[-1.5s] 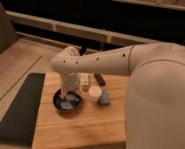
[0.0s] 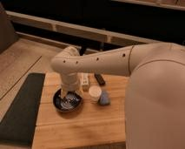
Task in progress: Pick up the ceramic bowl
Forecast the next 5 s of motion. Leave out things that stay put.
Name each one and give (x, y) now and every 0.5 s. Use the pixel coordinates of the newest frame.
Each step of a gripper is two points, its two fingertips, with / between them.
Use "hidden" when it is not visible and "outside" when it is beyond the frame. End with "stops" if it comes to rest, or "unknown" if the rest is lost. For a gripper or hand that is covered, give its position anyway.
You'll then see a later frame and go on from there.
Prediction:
robot's right gripper: (64, 98)/(82, 96) (64, 98)/(82, 96) (65, 96)/(83, 94) (66, 91)/(83, 88) (66, 95)/(83, 93) (67, 98)/(83, 97) (66, 100)/(82, 99) (68, 102)/(84, 100) (71, 106)/(87, 105) (74, 107)/(81, 106) (78, 102)/(79, 102)

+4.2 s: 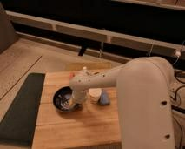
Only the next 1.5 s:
black patterned ceramic bowl: (68, 99) (65, 102) (65, 99) (66, 95)
robot's right gripper: (71, 107)/(84, 106) (75, 106)/(79, 106) (80, 96)/(81, 96) (78, 89)/(79, 89)

